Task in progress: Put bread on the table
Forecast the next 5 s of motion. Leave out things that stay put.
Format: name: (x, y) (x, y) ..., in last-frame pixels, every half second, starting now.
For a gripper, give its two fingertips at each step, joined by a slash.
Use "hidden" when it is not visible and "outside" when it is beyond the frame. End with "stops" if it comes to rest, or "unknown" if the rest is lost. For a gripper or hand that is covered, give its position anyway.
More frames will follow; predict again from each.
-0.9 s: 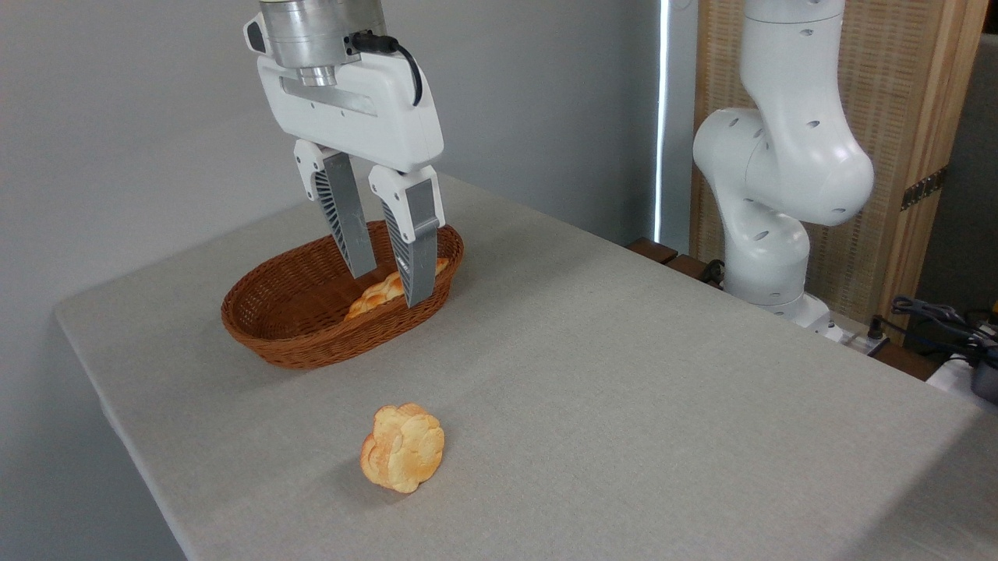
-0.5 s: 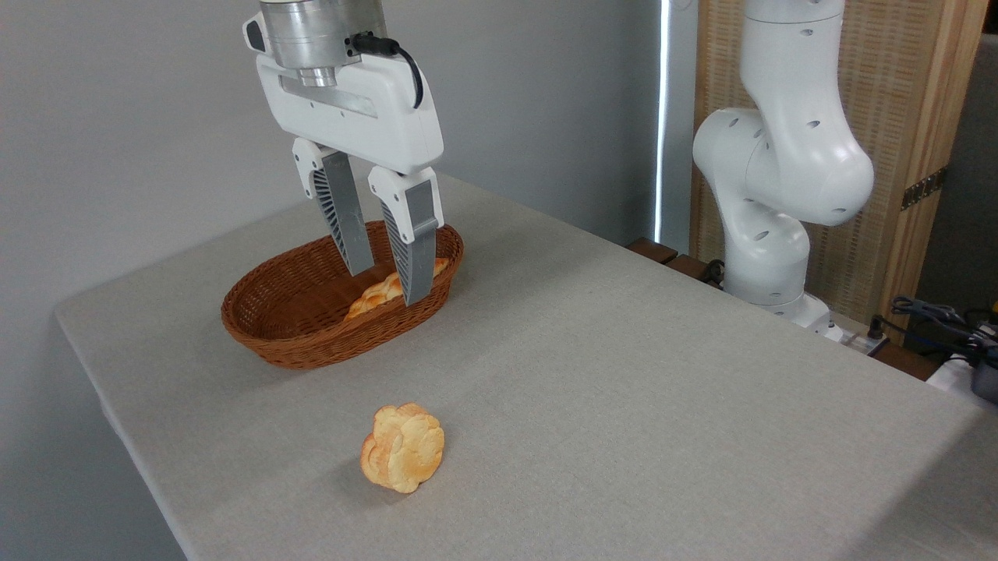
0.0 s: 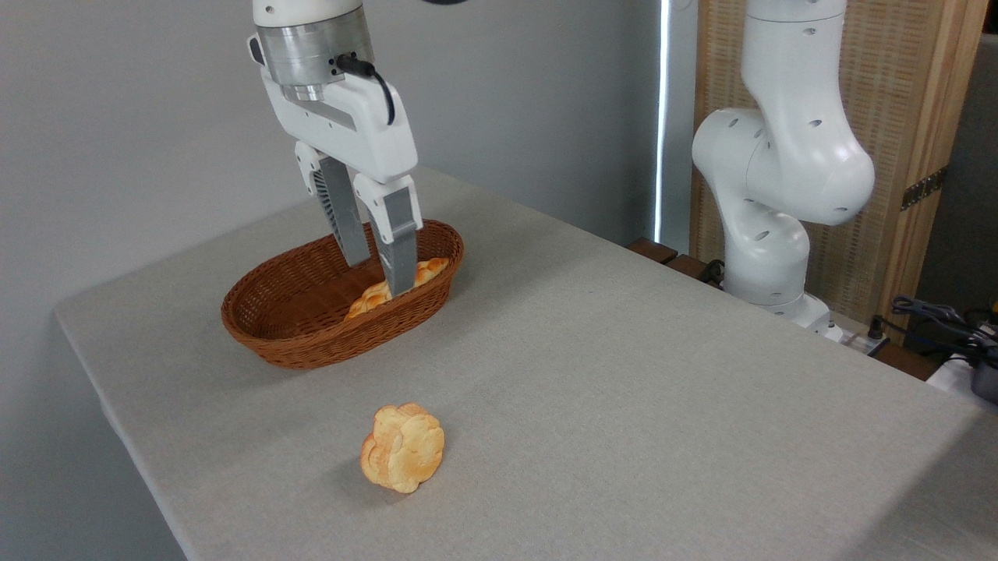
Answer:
braided bread loaf: (398, 291) (398, 291) (398, 291) (398, 291) (396, 293) (396, 293) (384, 293) (361, 280) (363, 270) (416, 306) (480, 354)
robot gripper: (359, 262)/(402, 291) (338, 245)/(363, 277) (362, 261)/(386, 293) (380, 276)/(404, 307) (382, 282)/(402, 309) (385, 290)/(401, 307) (376, 283)/(390, 299) (356, 265)/(370, 280) (357, 251)/(371, 267) (407, 287)/(423, 303) (468, 333)/(485, 351)

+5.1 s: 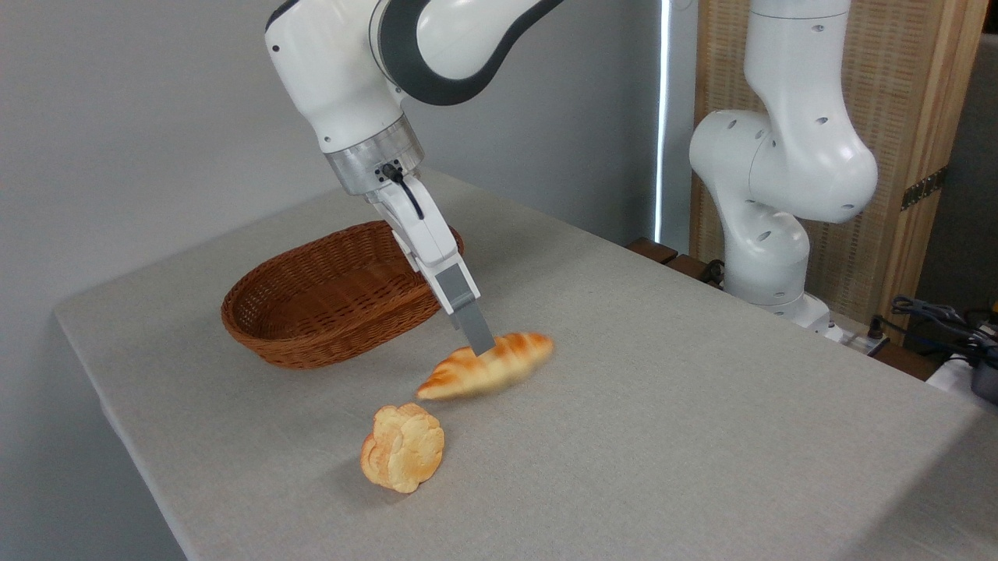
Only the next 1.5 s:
robot gripper: (463, 329)/(485, 351) (418, 290)/(446, 316) (371, 271)/(423, 302) (362, 256)/(424, 291)

